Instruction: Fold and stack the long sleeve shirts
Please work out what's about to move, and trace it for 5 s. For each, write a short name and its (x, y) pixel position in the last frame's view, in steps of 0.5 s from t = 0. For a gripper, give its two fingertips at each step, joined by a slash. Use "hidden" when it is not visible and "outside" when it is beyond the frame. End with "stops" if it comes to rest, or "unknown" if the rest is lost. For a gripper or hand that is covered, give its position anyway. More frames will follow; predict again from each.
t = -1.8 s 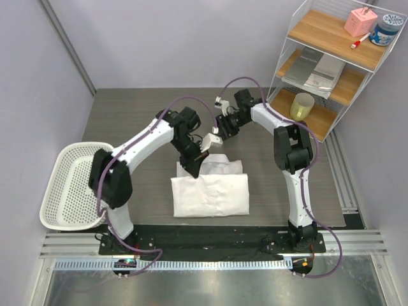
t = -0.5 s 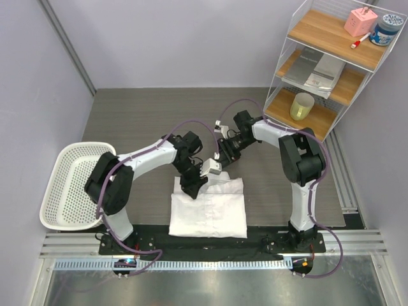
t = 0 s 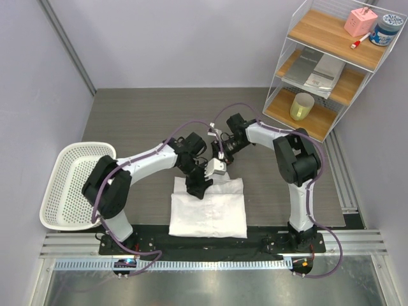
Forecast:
white long sleeve shirt: (208, 206) (208, 206) (208, 200) (207, 195) (207, 189) (207, 186) (207, 184) (207, 183) (207, 183) (208, 178) (206, 173)
robot's left gripper: (203, 189)/(203, 199) (204, 200)/(204, 201) (206, 183)/(206, 183) (205, 177)/(205, 178) (207, 168)/(207, 169) (207, 165)/(207, 166) (208, 162)/(208, 163) (191, 149)/(193, 157) (186, 153)/(190, 158) (183, 159)/(184, 160) (169, 140)/(181, 144)
robot's right gripper: (210, 172)/(212, 172) (211, 180)/(212, 180) (212, 181)/(213, 181) (212, 176)/(215, 175) (219, 160)/(223, 159) (214, 168)/(216, 167) (214, 168)/(217, 168) (236, 145)/(243, 143) (238, 169)/(243, 168) (237, 161)/(237, 161) (230, 140)/(242, 136)

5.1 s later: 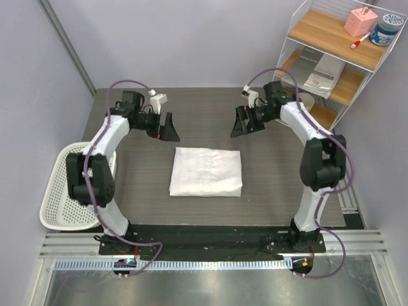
white long sleeve shirt: (206, 173) (206, 173) (206, 174) (206, 174) (206, 175) (208, 175) (216, 171) (218, 172) (219, 171) (218, 169) (205, 158)
robot's left gripper: (169, 136)/(181, 140) (191, 177)/(201, 174) (184, 180)/(192, 175) (190, 189)/(198, 186) (184, 189)/(191, 182) (194, 154)/(203, 153) (193, 185)/(201, 183) (170, 173)/(180, 166) (189, 178)/(195, 172) (204, 170)/(208, 165) (196, 160)/(196, 160)
robot's right gripper: (230, 137)/(242, 134) (214, 177)/(223, 181) (224, 176)/(232, 181) (218, 192)/(227, 196) (227, 187)/(236, 193) (218, 158)/(226, 160) (206, 153)/(216, 150) (201, 159)/(207, 148) (221, 174)/(225, 167) (223, 172)/(226, 166) (221, 170)/(228, 164)

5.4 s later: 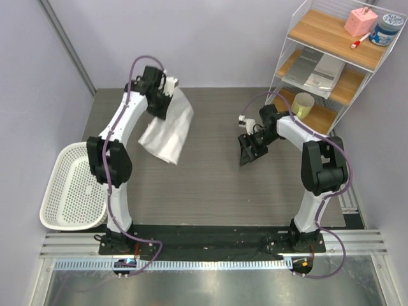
white long sleeve shirt: (167, 125) (174, 139) (195, 163) (195, 164) (195, 164) (195, 164) (196, 162) (197, 159) (200, 162) (205, 175) (208, 182)
robot's left gripper: (165, 119)/(166, 119) (186, 160)/(186, 161) (211, 172)/(219, 185) (203, 157)/(207, 164) (207, 167)/(210, 174) (207, 172)/(208, 172) (215, 180)/(215, 181) (214, 163)/(218, 172) (182, 172)/(183, 176) (230, 201)/(231, 204) (196, 148)/(201, 152)
robot's right gripper: (240, 165)/(248, 161) (243, 173)/(251, 171) (249, 173)/(259, 174) (238, 166)/(246, 172) (224, 164)/(230, 171) (225, 168)/(225, 169) (225, 168)/(225, 168) (227, 161)/(227, 161) (225, 142)/(226, 143) (240, 138)/(248, 138) (246, 161)/(253, 161)

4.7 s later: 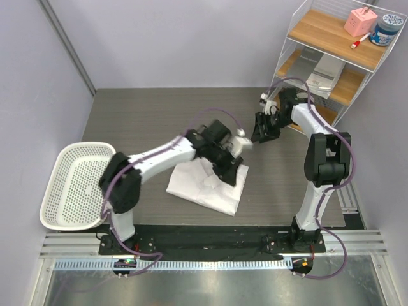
white long sleeve shirt: (208, 182) (208, 182) (209, 180) (211, 177) (212, 176) (213, 170) (214, 165) stops
robot's left gripper: (232, 179)/(235, 185) (183, 156)/(188, 161) (177, 165)/(182, 167) (182, 166)/(187, 167) (182, 166)/(187, 166) (184, 158)/(185, 158) (178, 150)/(185, 152) (195, 180)/(200, 181) (191, 183)/(195, 179) (185, 170)/(188, 168) (189, 155)/(193, 152)
robot's right gripper: (250, 142)/(258, 143) (242, 170)/(249, 168) (245, 177)/(246, 177) (245, 164)/(245, 164) (246, 164)/(246, 164) (248, 155)/(248, 155) (245, 153)/(252, 149) (227, 165)/(234, 163) (226, 184)/(231, 187) (240, 166)/(245, 169) (234, 154)/(240, 155)

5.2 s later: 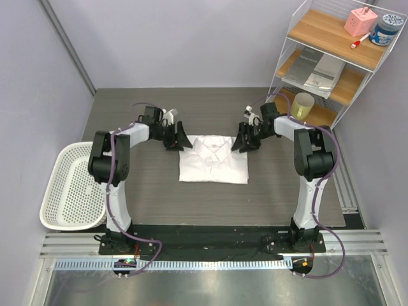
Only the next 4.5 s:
white long sleeve shirt: (214, 159) (214, 159) (207, 144) (171, 119) (150, 114) (138, 117) (136, 117) (136, 117) (136, 116) (136, 107)
robot's left gripper: (184, 149)/(192, 146) (203, 144)/(223, 154) (200, 158)/(219, 165) (159, 123)/(177, 127) (137, 120)/(154, 125) (120, 128)/(138, 130) (120, 122)/(139, 125) (125, 135)/(143, 137) (126, 137)/(145, 138) (128, 126)/(146, 126)
robot's right gripper: (233, 150)/(240, 151) (247, 125)/(265, 123) (255, 137)/(274, 137) (258, 138)/(276, 139) (260, 139)/(278, 140) (259, 140)/(277, 141) stops

